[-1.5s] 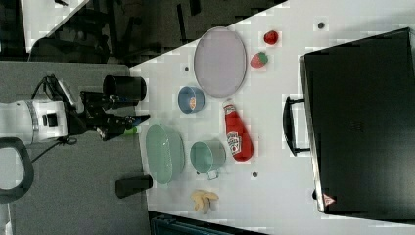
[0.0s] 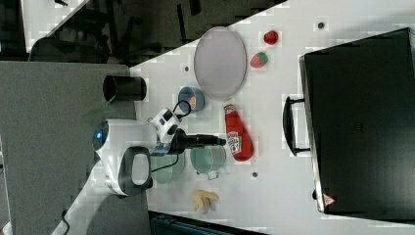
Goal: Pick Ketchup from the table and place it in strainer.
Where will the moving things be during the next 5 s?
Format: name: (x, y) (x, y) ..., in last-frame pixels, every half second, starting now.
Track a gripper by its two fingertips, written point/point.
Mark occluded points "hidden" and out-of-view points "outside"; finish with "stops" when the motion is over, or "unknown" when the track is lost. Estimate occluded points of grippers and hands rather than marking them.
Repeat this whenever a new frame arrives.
red ketchup bottle: (238, 134) (238, 134) (239, 132) (240, 130) (225, 132) (192, 136) (160, 141) (142, 145) (144, 149) (165, 153) (165, 153)
robot gripper: (226, 142)/(217, 139) (228, 132)/(220, 130) (241, 134)/(233, 131) (250, 139)/(243, 136) (236, 143)/(229, 139) (203, 147)/(196, 143) (170, 151)/(164, 148) (152, 155)/(146, 152) (153, 160)/(148, 157) (162, 162)/(155, 159) (156, 148)/(146, 138)

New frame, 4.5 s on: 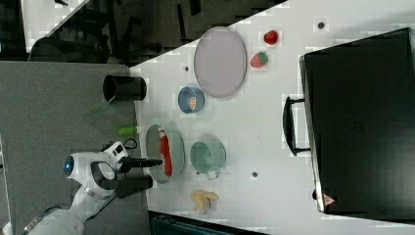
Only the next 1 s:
robot gripper: (162, 162)/(156, 160) (156, 148)/(146, 139) (151, 134)/(137, 118)

